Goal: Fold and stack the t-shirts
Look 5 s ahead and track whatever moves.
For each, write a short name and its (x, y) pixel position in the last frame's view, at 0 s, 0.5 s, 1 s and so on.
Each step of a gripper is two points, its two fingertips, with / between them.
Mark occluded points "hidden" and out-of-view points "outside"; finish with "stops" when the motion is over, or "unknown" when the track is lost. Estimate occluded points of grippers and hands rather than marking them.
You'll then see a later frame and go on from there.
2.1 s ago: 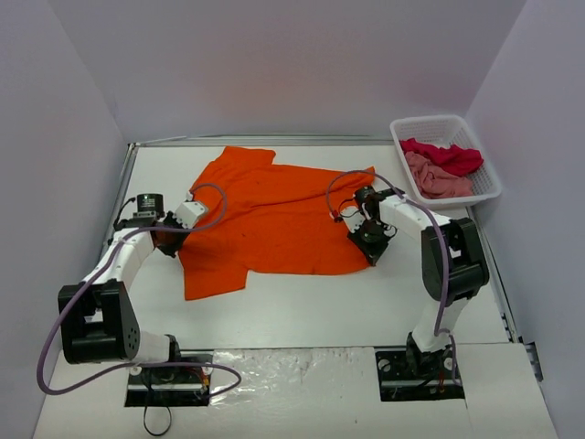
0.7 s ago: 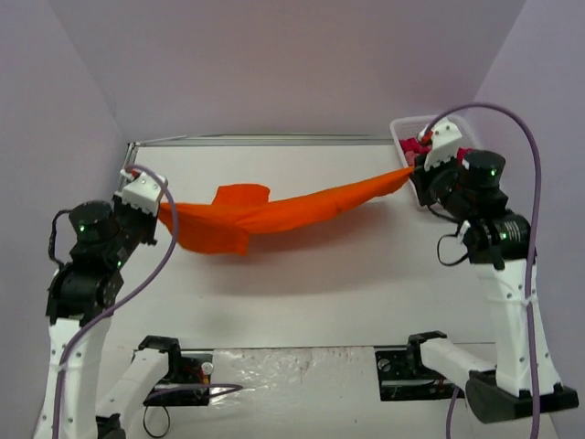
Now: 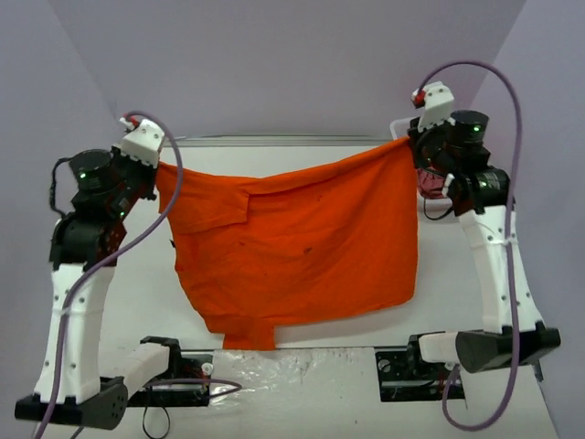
robot's left gripper: (152, 168)/(152, 168) (187, 165)/(203, 174) (178, 182)/(200, 193) (180, 247)/(196, 259) (181, 266)/(194, 279) (186, 218)/(198, 227) (205, 201)/(206, 202) (207, 206)/(210, 209) (205, 219)/(211, 224) stops
robot's right gripper: (412, 142)/(412, 142) (376, 167)/(389, 163) (388, 183)/(402, 179) (394, 230)/(407, 224) (394, 239)/(405, 234) (382, 209)/(392, 204) (377, 209)/(387, 205) stops

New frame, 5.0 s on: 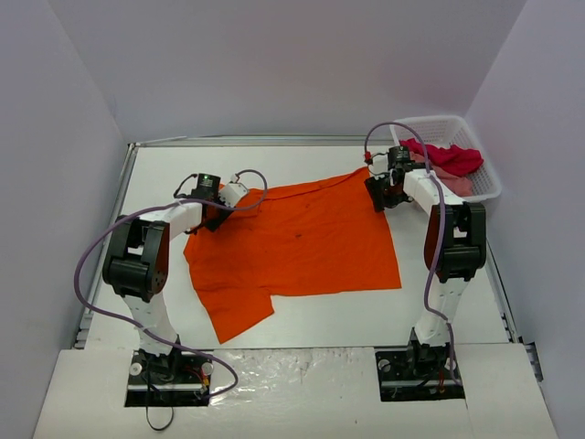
robot's left gripper: (209, 221)/(213, 225) (209, 217)/(212, 220) (213, 219)/(217, 223) (215, 220)/(216, 221) (214, 218)/(214, 218) (213, 205)/(213, 205) (212, 203)/(212, 203) (212, 202)/(212, 202) (211, 205)/(211, 205) (211, 206)/(211, 206) (208, 193)/(208, 193)
robot's right gripper: (376, 211)/(386, 207) (377, 211)/(386, 207) (377, 212)/(387, 208) (378, 212)/(387, 208) (378, 213)/(387, 209) (373, 206)/(383, 201) (368, 178)/(377, 175) (363, 167)/(373, 165) (359, 169)/(366, 167) (361, 167)/(361, 167) (364, 167)/(364, 167)

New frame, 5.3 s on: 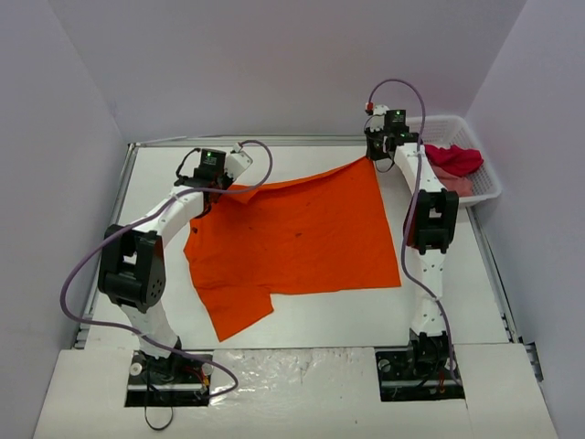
robot's left gripper: (207, 189)/(207, 189) (203, 183)/(203, 183) (198, 194)/(198, 194) (201, 206)/(201, 206) (205, 232)/(205, 232) (209, 240)/(209, 240) (206, 242)/(211, 249) (202, 239)/(210, 248) (197, 234)/(206, 244) (170, 222)/(184, 230) (152, 226)/(167, 232)
robot's right gripper: (367, 156)/(367, 156) (370, 158)/(370, 158) (371, 173)/(371, 173) (373, 178)/(373, 178) (372, 190)/(372, 190) (372, 196)/(372, 196) (371, 206)/(374, 205) (371, 207)/(376, 206) (374, 216)/(378, 215) (345, 214)/(348, 212) (310, 219)/(312, 214)

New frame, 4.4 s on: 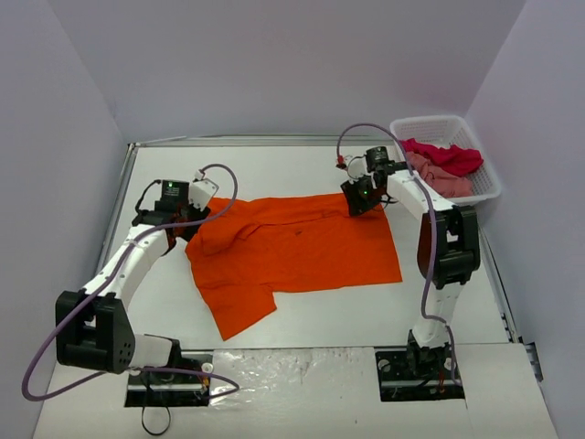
robot's left gripper: (172, 222)/(185, 230) (155, 225)/(170, 232) (148, 233)/(164, 238) stops
robot's right gripper: (351, 215)/(355, 212) (316, 220)/(319, 216) (270, 218)/(273, 212) (244, 236)/(245, 230) (242, 241)/(243, 236) (241, 237)/(241, 237) (242, 236)/(242, 236) (243, 234)/(243, 234) (245, 236)/(245, 236) stops

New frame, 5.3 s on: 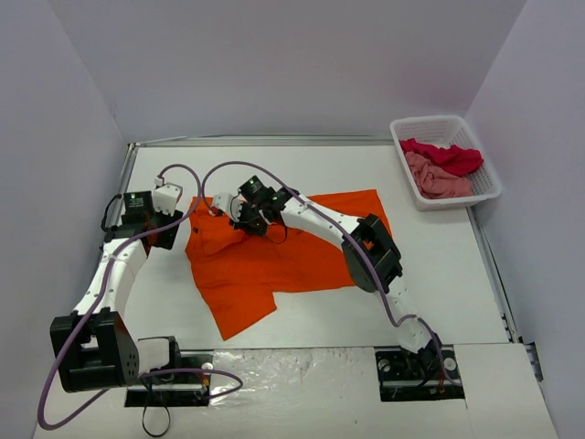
robot's right gripper: (248, 234)/(248, 234) (250, 236)/(250, 236) (251, 241)/(254, 230) (277, 204)/(281, 195) (337, 186)/(343, 180) (341, 197)/(345, 194) (335, 211)/(339, 207) (329, 213)/(333, 210) (328, 214)/(331, 211) stops

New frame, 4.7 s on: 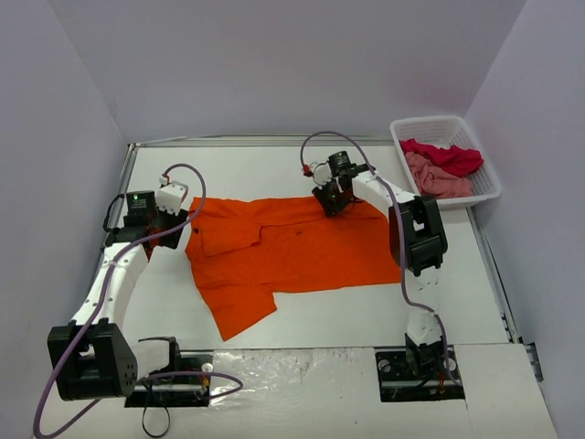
robot's right gripper: (327, 215)/(330, 213) (324, 217)/(327, 215) (325, 217)/(327, 214) (325, 218)/(328, 215) (325, 216)/(326, 214) (326, 214)/(326, 214) (327, 213)/(327, 213) (327, 213)/(327, 213) (328, 218)/(328, 218) (326, 219)/(330, 215) (342, 190)/(349, 183)

